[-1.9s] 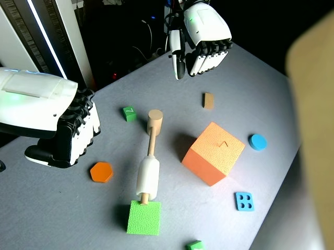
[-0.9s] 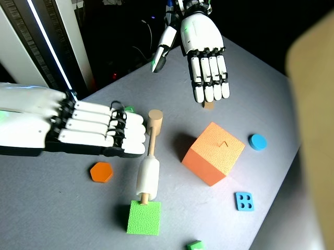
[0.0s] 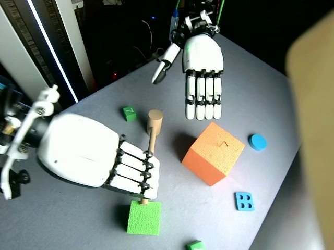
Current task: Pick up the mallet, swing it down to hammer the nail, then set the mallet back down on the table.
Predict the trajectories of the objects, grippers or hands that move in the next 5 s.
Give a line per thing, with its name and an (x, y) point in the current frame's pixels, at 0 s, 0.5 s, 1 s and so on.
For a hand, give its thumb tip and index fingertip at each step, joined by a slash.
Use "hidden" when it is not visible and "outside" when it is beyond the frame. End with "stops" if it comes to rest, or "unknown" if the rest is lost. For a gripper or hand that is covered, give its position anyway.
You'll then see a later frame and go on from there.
wooden mallet with white grip: (150, 159) (150, 159) (150, 159) (150, 159) (150, 159) (150, 159) (149, 159) (147, 159) (144, 158) (141, 155) (129, 156)
left robot hand: (119, 147)/(159, 163) (139, 146)/(177, 157) (145, 151)/(181, 162) (152, 155)/(189, 164) (148, 155)/(184, 166) (147, 156)/(183, 167) (146, 157)/(178, 169) (144, 160)/(168, 169) (142, 161)/(158, 168) (139, 158)/(150, 163) (128, 157)/(137, 162)
right robot hand: (154, 83)/(190, 119) (163, 93)/(200, 128) (169, 98)/(206, 131) (168, 101)/(204, 135) stops

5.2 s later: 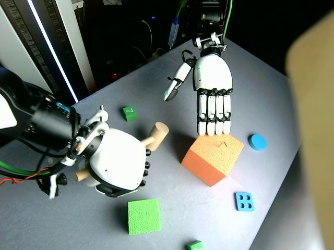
wooden mallet with white grip: (124, 156) (98, 159) (137, 150) (177, 141) (182, 148) (178, 158) (170, 165) (147, 159) (122, 151) (129, 148) (136, 152)
small thin nail: (223, 144) (221, 143) (222, 144) (223, 145) hidden hidden hidden hidden (217, 149) stops
left robot hand: (122, 157)/(131, 162) (96, 158)/(106, 167) (135, 151)/(146, 158) (173, 143)/(186, 150) (178, 149)/(190, 156) (174, 159)/(185, 165) (166, 166)/(176, 172) (142, 159)/(154, 167) (119, 152)/(131, 157) (126, 149)/(138, 153) (132, 147)/(151, 153)
right robot hand: (165, 101)/(201, 135) (164, 99)/(200, 134) (165, 100)/(201, 135) (166, 100)/(202, 135) (166, 101)/(202, 135) (166, 101)/(202, 135) (166, 101)/(201, 135) (167, 101)/(202, 136) (170, 101)/(206, 136) (179, 94)/(221, 130) (180, 89)/(221, 126)

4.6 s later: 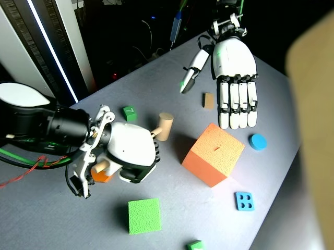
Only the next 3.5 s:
wooden mallet with white grip: (132, 147) (137, 153) (143, 159) (146, 162) stops
left robot hand: (128, 148)/(141, 153) (132, 147)/(154, 154) (136, 146)/(166, 154) (138, 143)/(175, 152) (134, 138)/(172, 148) (120, 138)/(143, 147) (105, 137)/(115, 147) (94, 137)/(92, 146)
right robot hand: (182, 93)/(224, 129) (179, 88)/(221, 125) (176, 83)/(218, 121) (174, 80)/(216, 119) (175, 82)/(214, 118) (181, 87)/(210, 109) (187, 92)/(206, 101) (192, 96)/(203, 95)

